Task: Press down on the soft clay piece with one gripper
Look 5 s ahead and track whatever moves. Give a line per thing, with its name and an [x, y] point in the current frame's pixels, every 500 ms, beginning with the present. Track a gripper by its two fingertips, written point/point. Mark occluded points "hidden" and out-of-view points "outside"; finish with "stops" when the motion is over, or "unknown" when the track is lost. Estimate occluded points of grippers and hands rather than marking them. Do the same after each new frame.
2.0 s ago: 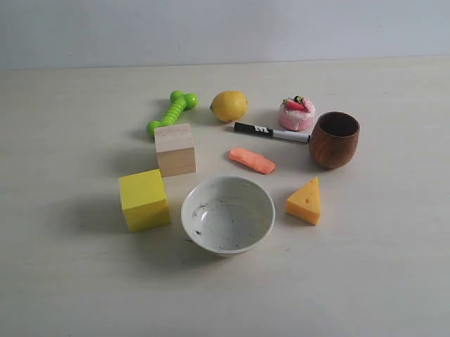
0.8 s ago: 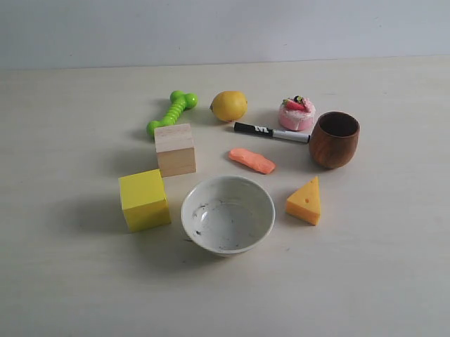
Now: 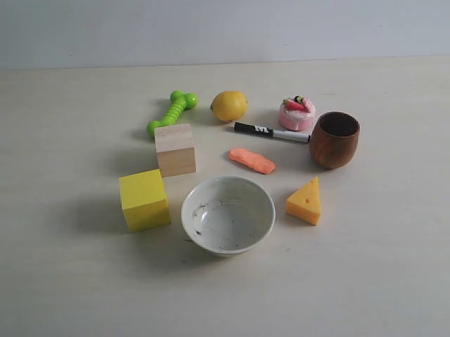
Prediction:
robot's right gripper: outside [435, 57]/[436, 58] [387, 43]/[388, 43] [409, 8]/[410, 9] [333, 70]/[334, 70] [265, 70]/[265, 70] [250, 106]/[251, 106] [237, 125]/[237, 125] [251, 145]/[252, 145] [254, 148]/[254, 148] [253, 155]/[253, 155]

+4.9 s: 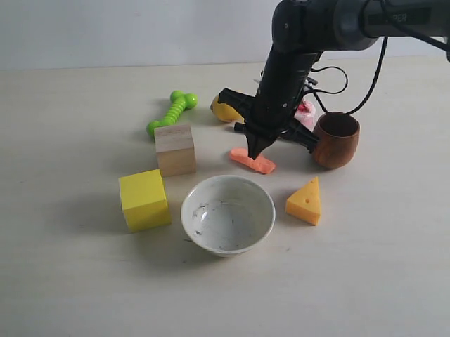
robot's right gripper: [253, 153]/[254, 153] [251, 153]/[252, 153] [249, 162]/[249, 162] [247, 170]/[247, 171] [246, 172]/[247, 172] [246, 173]/[246, 173] [246, 173]/[246, 174] [246, 168]/[247, 168] [247, 163]/[247, 163] [247, 163]/[247, 163] [246, 152]/[247, 152]

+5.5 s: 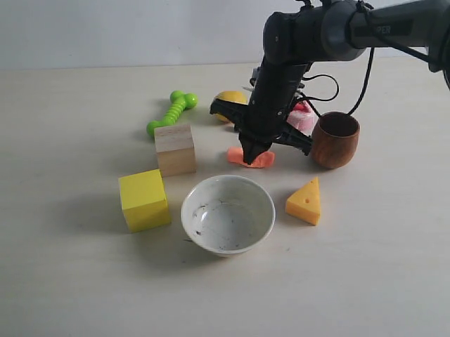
robot's right gripper: [249, 157]/[249, 157] [247, 135]/[247, 136] [230, 61]/[231, 61] outside outside outside outside outside outside outside outside

